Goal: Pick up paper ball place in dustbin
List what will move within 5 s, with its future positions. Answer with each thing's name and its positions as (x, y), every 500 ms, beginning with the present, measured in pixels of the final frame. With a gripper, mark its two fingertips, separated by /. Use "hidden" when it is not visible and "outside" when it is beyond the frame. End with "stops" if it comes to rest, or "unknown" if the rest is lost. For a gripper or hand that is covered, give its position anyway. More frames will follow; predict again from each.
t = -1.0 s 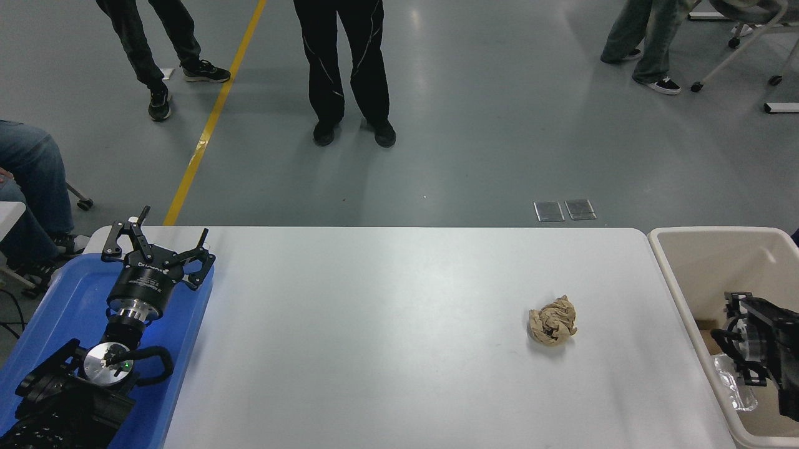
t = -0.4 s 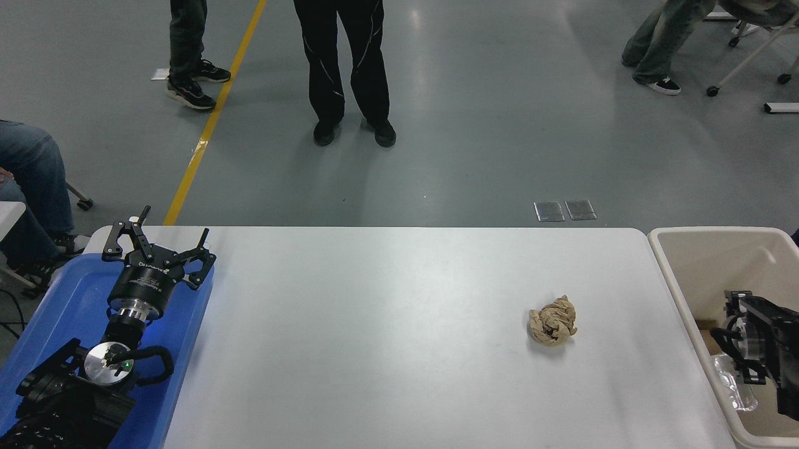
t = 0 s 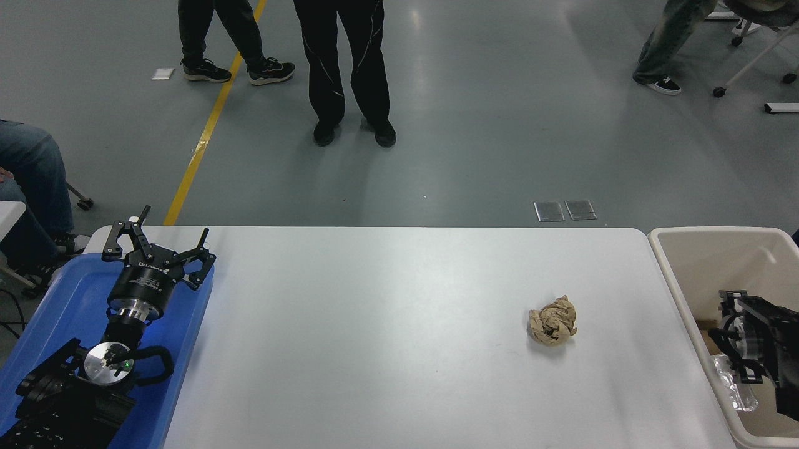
robot's right gripper: (730, 311)/(737, 361) (720, 277)/(738, 325) (662, 225)/(706, 263) (603, 241)/(670, 266) (569, 222)/(644, 234) (560, 221)/(620, 245) (528, 246)/(573, 275) (515, 293)/(561, 313) (522, 312)/(568, 329) (553, 324)/(553, 324) (559, 311)/(559, 311)

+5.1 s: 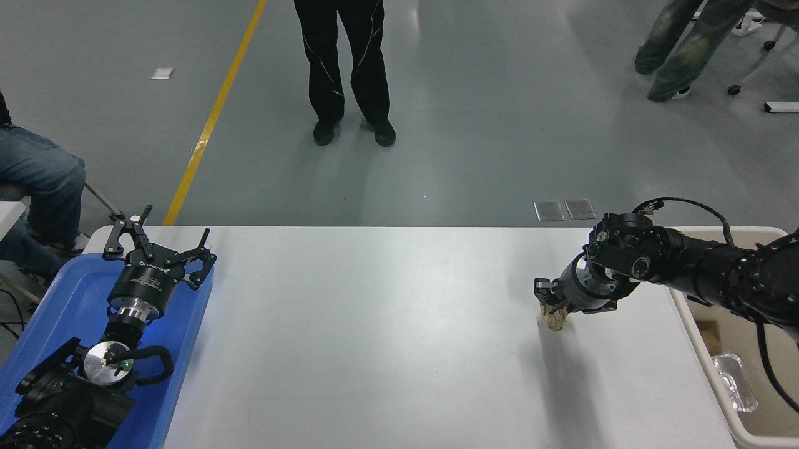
crumpled brown paper ball: (554, 313) (586, 291) (635, 281) (653, 282) (680, 253) (721, 242) (752, 274) (765, 319) (757, 333) hidden hidden
robot's right gripper: (558, 306)/(558, 306) (583, 273)/(583, 273) (636, 279)/(636, 279) (657, 277)/(657, 277) (685, 251)/(685, 251) (736, 239)/(736, 239) (767, 271)/(767, 271) (784, 313)/(784, 313) (758, 306)/(793, 352) (722, 290)/(756, 335) (621, 243)/(664, 277)

